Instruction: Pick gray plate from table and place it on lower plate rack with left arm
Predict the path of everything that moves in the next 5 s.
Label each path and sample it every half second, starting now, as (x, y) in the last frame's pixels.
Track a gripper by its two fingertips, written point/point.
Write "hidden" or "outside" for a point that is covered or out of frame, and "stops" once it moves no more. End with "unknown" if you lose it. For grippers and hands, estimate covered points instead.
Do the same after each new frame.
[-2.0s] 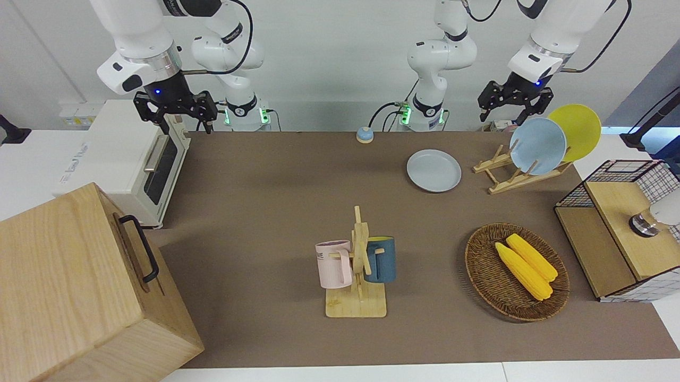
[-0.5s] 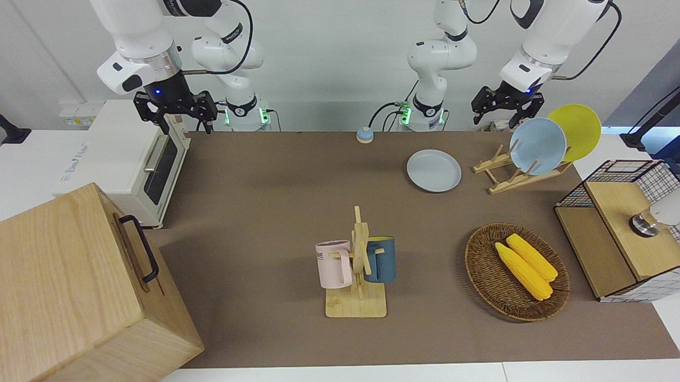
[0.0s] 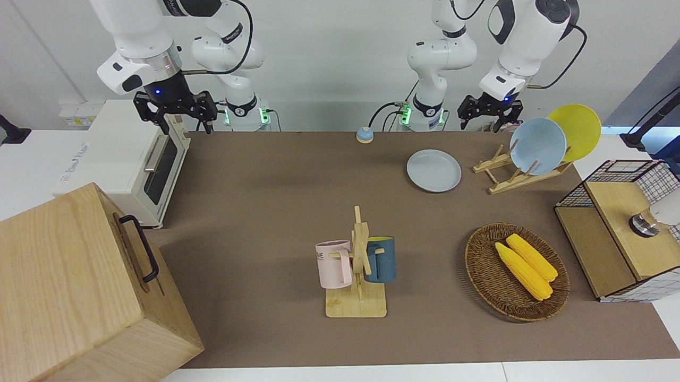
robot's left gripper: (461, 132)/(490, 134) (451, 148)/(479, 149) (450, 156)/(478, 158) (449, 165)/(476, 167) (444, 175)/(470, 178) (441, 181)/(467, 185) (441, 184)/(460, 187) (448, 186)/(451, 187) (448, 186)/(451, 187) (450, 184)/(453, 185) (457, 177)/(459, 177)

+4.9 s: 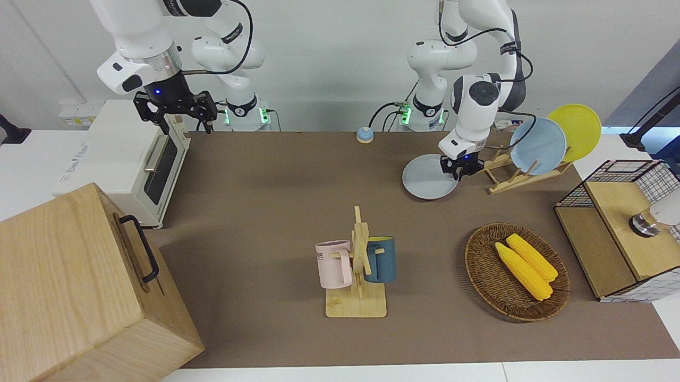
gray plate: (430, 176) (437, 165) (444, 154) (455, 141) (465, 127) (493, 125) (505, 128) (510, 136) (519, 141) (522, 147) (515, 153)
robot's left gripper: (456, 179)/(458, 179) (463, 166)/(465, 167) (470, 151)/(472, 151) (481, 130)/(483, 130) (496, 120)/(498, 120) (524, 113)/(526, 112) (533, 110)/(535, 109) (533, 112)/(535, 111) (541, 115)/(542, 114) (536, 123)/(537, 121) (529, 130)/(530, 129)

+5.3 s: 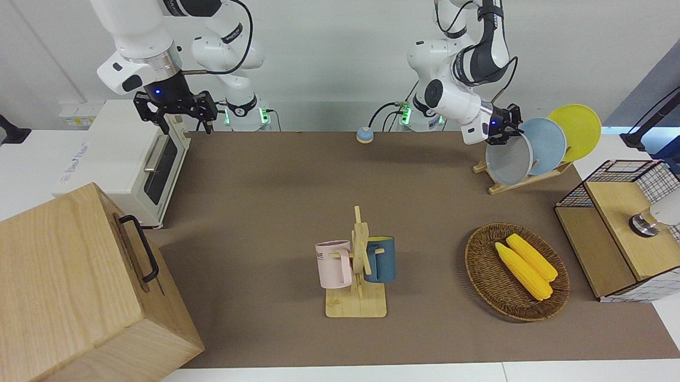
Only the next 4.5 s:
robot's left gripper: (521, 133)/(523, 131) (516, 135)/(518, 133) (503, 146)/(519, 125) (492, 151)/(511, 127) (468, 152)/(493, 131) (446, 136)/(478, 124) (440, 129)/(473, 128) (446, 130)/(481, 129) (450, 131)/(485, 129) (462, 134)/(496, 133)

